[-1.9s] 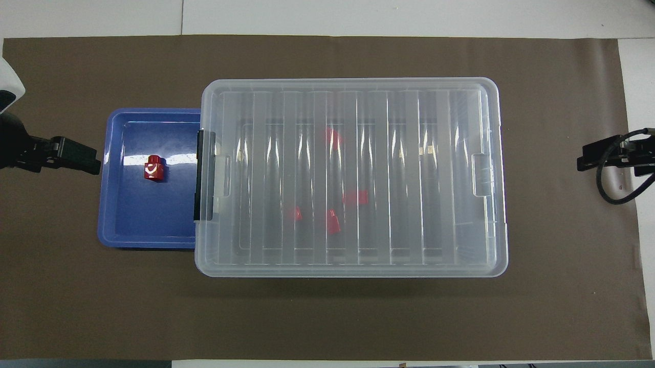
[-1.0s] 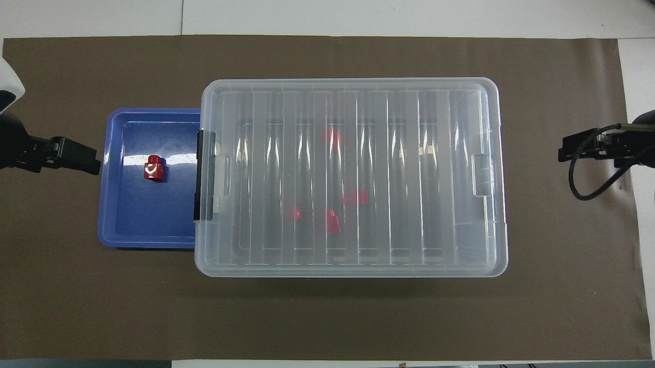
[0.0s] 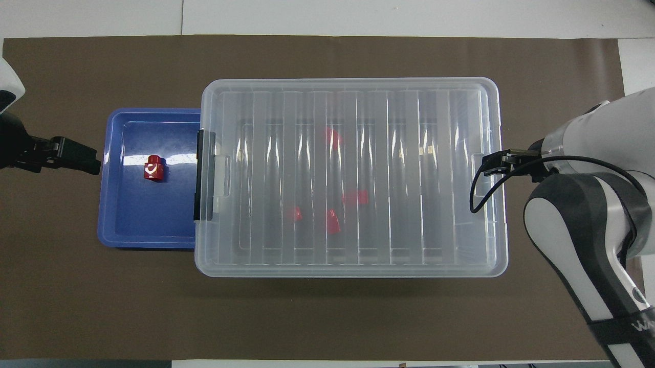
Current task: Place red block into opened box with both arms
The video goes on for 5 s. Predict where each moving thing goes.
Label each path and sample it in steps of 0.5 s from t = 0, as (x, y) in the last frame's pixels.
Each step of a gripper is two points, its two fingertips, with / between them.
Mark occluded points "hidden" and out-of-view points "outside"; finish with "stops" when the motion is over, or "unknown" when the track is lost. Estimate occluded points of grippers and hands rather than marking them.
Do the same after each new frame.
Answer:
clear plastic box lid: (351, 177) (363, 177) (388, 178) (418, 178) (443, 178) (464, 179) (472, 179) stops
red block: (154, 169) (154, 169) (154, 169) (154, 169) (154, 169) (154, 169) (152, 169) (142, 166) (147, 150) (232, 159) (267, 161)
robot's left gripper: (91, 166)/(34, 165) (91, 166)/(35, 165) (102, 151)/(49, 151) (138, 150)/(94, 151) (156, 157)/(118, 159) (165, 158)/(130, 160) (162, 167)/(146, 168) (143, 165)/(129, 166) (149, 147)/(132, 148) (238, 155)/(221, 158) (273, 158)/(259, 160)
robot's right gripper: (532, 175)/(488, 170) (545, 177)/(502, 174) (570, 175)/(528, 175) (598, 173)/(556, 176) (626, 172)/(584, 177) (648, 173)/(605, 180) outside/(613, 182) outside/(613, 172) (641, 159)/(588, 165) (621, 167)/(566, 169) (620, 163)/(566, 166)

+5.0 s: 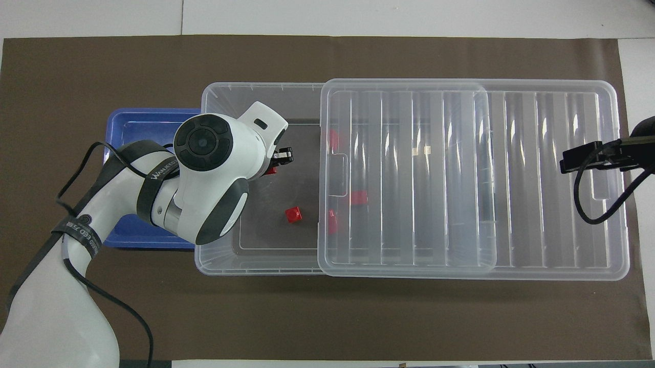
clear plastic box lid: (472, 179) (472, 179) (472, 179) (472, 179) (472, 179) (472, 179) (472, 179) (448, 177) (413, 176) (381, 176) (360, 176)
robot's left gripper: (273, 158)/(259, 160) (282, 161)/(269, 163) (291, 149)/(255, 155) (271, 150)/(227, 157) (198, 146)/(150, 151) (129, 144)/(77, 145) (103, 154)/(48, 155) (82, 155)/(25, 155) stops
robot's right gripper: (620, 163)/(566, 166) (622, 164)/(567, 166) (622, 164)/(568, 166) (617, 166)/(570, 168) (636, 169)/(634, 169) (648, 176)/(647, 176) (631, 175)/(631, 175) (606, 170)/(606, 170) (564, 166)/(563, 166) (529, 169)/(529, 169) (509, 171)/(509, 171)

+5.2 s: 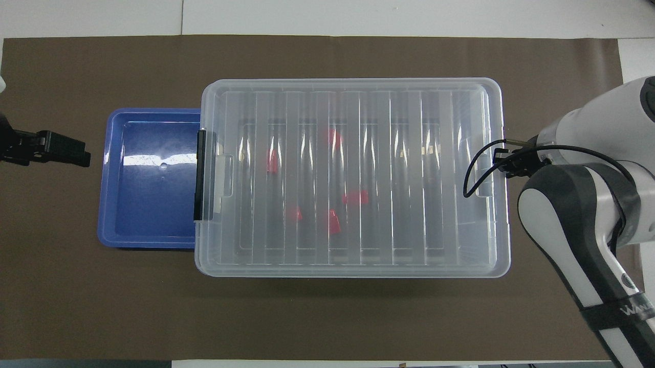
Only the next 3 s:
robot's right gripper: (507, 171)/(506, 171) (511, 172)/(511, 172) (571, 166)/(565, 165) (626, 162)/(578, 161) stops

